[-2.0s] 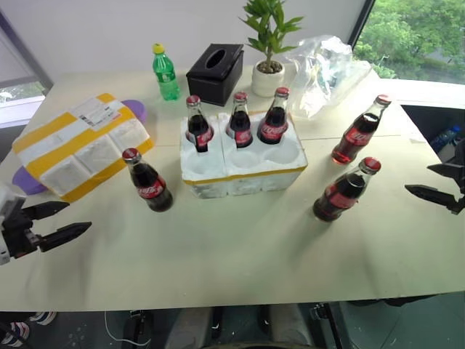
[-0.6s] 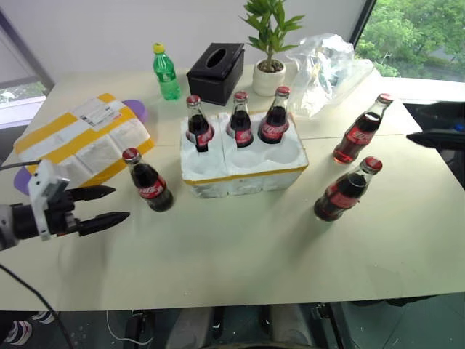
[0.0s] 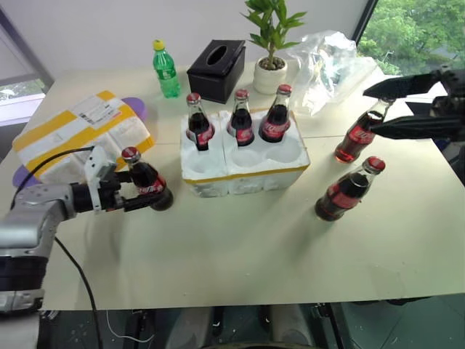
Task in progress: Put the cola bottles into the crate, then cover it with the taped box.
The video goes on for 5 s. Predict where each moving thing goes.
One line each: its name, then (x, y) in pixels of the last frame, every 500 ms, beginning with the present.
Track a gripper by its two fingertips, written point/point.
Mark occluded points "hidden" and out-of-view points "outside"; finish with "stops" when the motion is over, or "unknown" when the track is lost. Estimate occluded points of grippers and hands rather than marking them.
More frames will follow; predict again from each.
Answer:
glass cola bottle: (148, 182) (145, 180) (125, 116) (193, 105) (206, 108) (206, 132) (207, 140) (208, 150) stops
left gripper: (150, 175)/(163, 196) (155, 177)/(169, 194) (149, 124)/(161, 151) (210, 116)/(220, 139) (219, 121)/(229, 142) (217, 139)/(225, 161) (198, 139)/(199, 166) (173, 139)/(167, 173) (175, 148)/(167, 185) (182, 157)/(172, 195) (187, 164)/(176, 204)
right gripper: (363, 93)/(368, 129) (351, 88)/(355, 124) (346, 110)/(345, 142) (356, 112)/(350, 145) (362, 110)/(353, 142) (362, 109)/(352, 139) (397, 124)/(380, 149) (442, 144)/(416, 161) (415, 168)/(394, 185) (378, 177)/(356, 192) (347, 185)/(325, 198)

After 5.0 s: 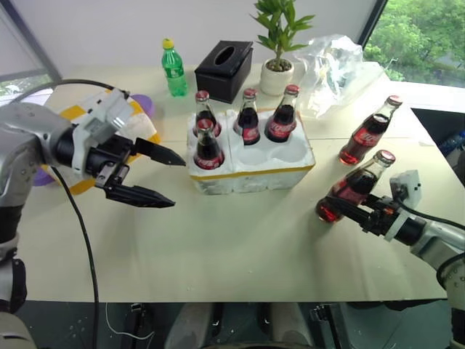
glass cola bottle: (352, 188) (337, 89) (257, 118) (254, 136) (249, 146) stops
glass cola bottle: (360, 132) (360, 132) (360, 132) (360, 132) (360, 132) (360, 132) (360, 132) (361, 131) (363, 120) (357, 75) (310, 111)
left gripper: (187, 164)/(176, 204) (185, 159)/(179, 198) (174, 151)/(174, 188) (174, 148)/(175, 188) (171, 151)/(173, 189) (173, 151)/(174, 190) (177, 150)/(177, 188) (178, 152)/(178, 192) (176, 154)/(178, 194) (174, 155)/(177, 194) (172, 152)/(175, 190)
right gripper: (347, 185)/(325, 198) (317, 103)/(296, 119) (248, 123)/(234, 140) (245, 140)/(235, 161) (241, 140)/(230, 165) (284, 142)/(270, 164) (367, 151)/(340, 160) (383, 136)/(355, 138) (364, 119)/(339, 125) (346, 79)/(323, 87) (299, 114)/(280, 128)

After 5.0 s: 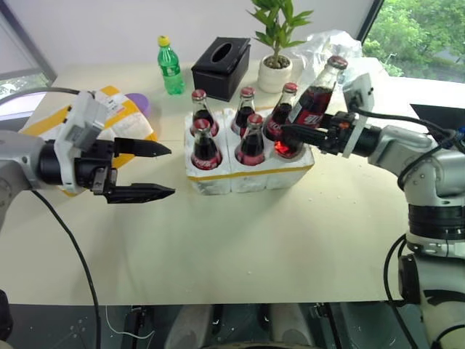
glass cola bottle: (310, 111) (284, 145) (287, 146) (287, 146) (287, 146) (287, 146) (287, 146) (287, 146) (287, 146) (287, 146) hidden
white foam box with yellow tape: (84, 145) (84, 145) (84, 145) (84, 145) (84, 145) (84, 127) (84, 109) (135, 77) (250, 78) (260, 93) (255, 114)
left gripper: (172, 152)/(175, 190) (170, 150)/(174, 189) (137, 140)/(153, 176) (6, 195)/(27, 220) (35, 169)/(48, 196) (34, 149)/(44, 170) (33, 130)/(40, 144) (71, 93)/(76, 105) (170, 83)/(172, 96) (190, 90)/(192, 102) (169, 107)/(176, 129)
right gripper: (299, 114)/(280, 128) (281, 133)/(266, 154) (333, 100)/(325, 130) (323, 116)/(319, 146) (325, 116)/(322, 148) (335, 120)/(330, 152) (345, 125)/(339, 156) (352, 130)/(343, 159) (352, 134)/(342, 162) (358, 133)/(346, 160) (361, 135)/(348, 161)

